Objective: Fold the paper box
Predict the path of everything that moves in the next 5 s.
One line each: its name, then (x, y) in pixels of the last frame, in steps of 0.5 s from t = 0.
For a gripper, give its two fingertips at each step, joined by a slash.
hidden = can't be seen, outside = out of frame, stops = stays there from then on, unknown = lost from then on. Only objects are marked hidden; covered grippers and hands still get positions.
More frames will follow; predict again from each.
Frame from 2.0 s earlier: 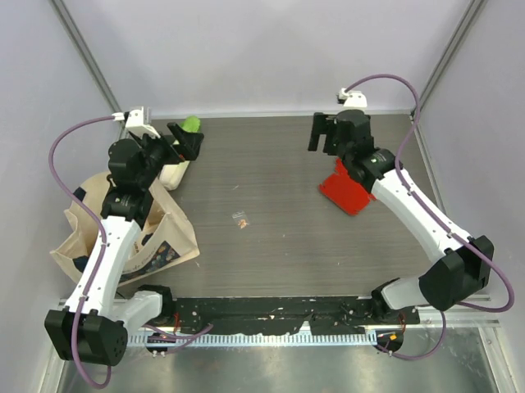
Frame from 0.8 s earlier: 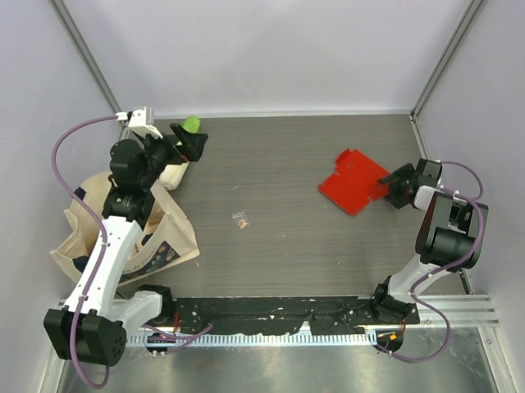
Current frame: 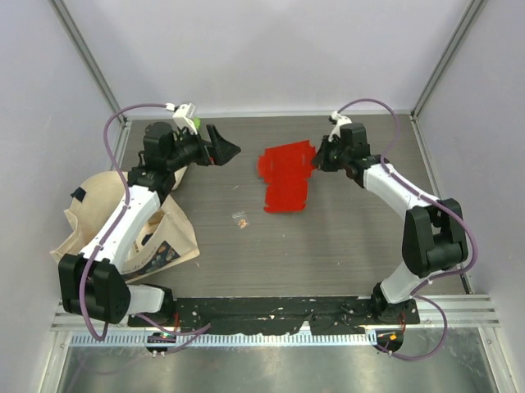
red paper box: (287, 174) (267, 192) (262, 205) (273, 177) (275, 158) (276, 165) (288, 189) (292, 196) (288, 200) (284, 207) (283, 208)
robot's left gripper: (218, 146)/(238, 147) (245, 139)/(266, 149) (247, 164)/(264, 174) (235, 150)/(252, 158) (245, 146)/(245, 146) (248, 150)/(248, 150) (266, 171)/(266, 171) (270, 181)/(270, 181) (247, 155)/(258, 167) (256, 156)/(260, 159) (261, 155)/(262, 157)
robot's right gripper: (314, 162)/(314, 162) (293, 169)/(294, 169) (292, 183)/(292, 183) (312, 161)/(312, 161) (314, 153)/(315, 151) (320, 145)/(338, 142) (298, 153)/(309, 137) (293, 171)/(294, 169) (289, 170)/(289, 170) (282, 180)/(282, 179) (281, 182)/(281, 182)

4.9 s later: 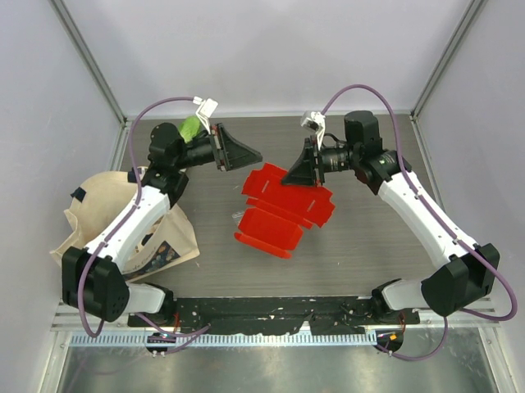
red paper box: (284, 209) (281, 205) (277, 204) (276, 205) (303, 175) (299, 176) (290, 178) (293, 182) (292, 182) (289, 185) (285, 188)
robot's left gripper: (261, 155)/(262, 156) (266, 159)/(266, 160) (271, 164)/(271, 165) (262, 157)/(262, 158) (248, 148)/(249, 147) (259, 153)/(260, 152) (265, 156)/(265, 155) (272, 160)/(272, 160) (265, 169)/(267, 170) (270, 171)/(272, 172) (261, 171)/(266, 173)
robot's right gripper: (281, 182)/(281, 181) (279, 178)/(279, 177) (274, 174)/(274, 174) (274, 175)/(275, 175) (312, 147)/(313, 147) (311, 146)/(311, 146) (302, 147)/(302, 147) (299, 147)/(299, 147) (299, 150)/(299, 150) (298, 151)/(298, 150) (291, 153)/(291, 153)

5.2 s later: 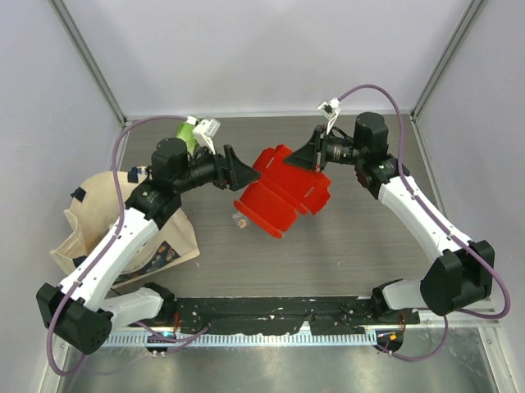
red paper box: (284, 190) (281, 196) (275, 204) (269, 211) (274, 215) (268, 221) (268, 226) (277, 227) (289, 229) (284, 228) (282, 225)
robot's left gripper: (246, 168)/(260, 173) (252, 169)/(265, 174) (256, 178)/(256, 178) (252, 195)/(252, 195) (256, 194)/(257, 195) (259, 197)/(259, 197) (259, 195)/(259, 195) (257, 201)/(264, 203) (253, 192)/(260, 187) (267, 202)/(272, 192) (277, 204)/(281, 194)
robot's right gripper: (285, 160)/(285, 160) (279, 167)/(279, 167) (277, 166)/(286, 162) (299, 164)/(308, 167) (291, 179)/(296, 177) (279, 196)/(285, 188) (284, 196)/(285, 194) (292, 199)/(292, 199) (298, 201)/(298, 201) (291, 200)/(292, 199) (292, 198)/(292, 197)

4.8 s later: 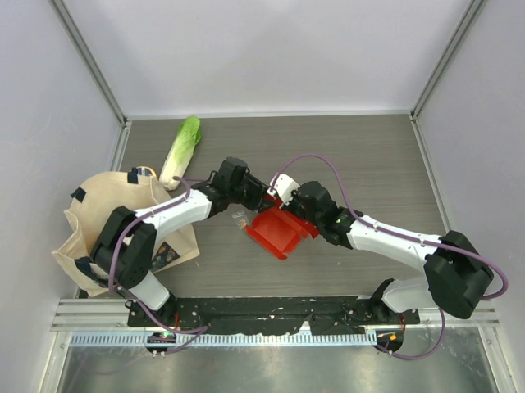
red paper box: (282, 225) (282, 226) (282, 226) (283, 228) (282, 228) (281, 228) (281, 228) (283, 225) (290, 216) (294, 210) (294, 208)
robot's left gripper: (275, 203)/(279, 194) (272, 204)/(279, 189) (281, 199)/(285, 191) (282, 200)/(286, 192) (281, 198)/(286, 188) (282, 197)/(286, 190) (283, 196)/(284, 195) (283, 195)/(283, 194) (286, 191)/(287, 190) (293, 183)/(293, 182) (295, 179)/(296, 179)
robot's right gripper: (290, 197)/(291, 197) (290, 198)/(290, 197) (290, 199)/(290, 198) (292, 200)/(292, 200) (290, 199)/(290, 199) (290, 200)/(290, 199) (288, 200)/(289, 200) (286, 189)/(309, 180) (308, 196)/(317, 212) (309, 190)/(308, 207) (312, 184)/(310, 194)

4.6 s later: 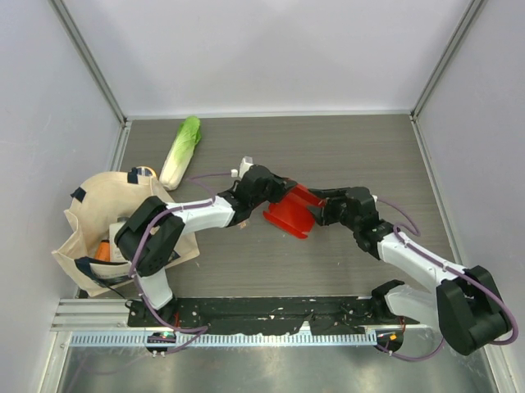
red paper box: (294, 209) (295, 207) (296, 207) (298, 208) (301, 210) (302, 210) (303, 209) (306, 206) stops
robot's left gripper: (294, 182)/(294, 182) (296, 179)/(296, 178) (294, 183)/(294, 183) (293, 184)/(293, 183) (291, 187)/(291, 186) (265, 194)/(279, 187) (251, 197)/(261, 196) (267, 191)/(276, 193) (275, 194)/(282, 196) (273, 190)/(282, 193) (280, 193)/(288, 196)
robot's right gripper: (309, 190)/(307, 206) (311, 185)/(310, 194) (310, 187)/(309, 196) (309, 189)/(308, 195) (307, 191)/(307, 191) (308, 189)/(308, 189) (310, 189)/(310, 189) stops

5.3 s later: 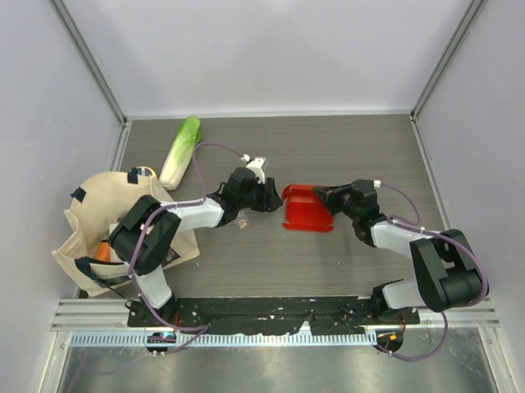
red paper box: (308, 208) (308, 208) (308, 207) (309, 207) (311, 208) (312, 209) (315, 207) (317, 206) (317, 207) (316, 209) (327, 210)
robot's left gripper: (271, 201)/(282, 202) (275, 207)/(285, 208) (275, 205)/(284, 205) (262, 213)/(274, 214) (278, 188)/(289, 191) (285, 190)/(286, 191) (286, 191)/(286, 191) (286, 190)/(287, 190) (288, 191)/(288, 191) (290, 194)/(291, 194) (293, 204)/(293, 204)
robot's right gripper: (315, 189)/(315, 189) (316, 189)/(316, 190) (316, 188)/(316, 188) (317, 187)/(317, 188) (318, 188)/(318, 188) (319, 183)/(320, 189) (305, 178)/(316, 186) (296, 212)/(297, 212) (297, 218)/(298, 218) (295, 217)/(295, 217) (300, 217)/(300, 217)

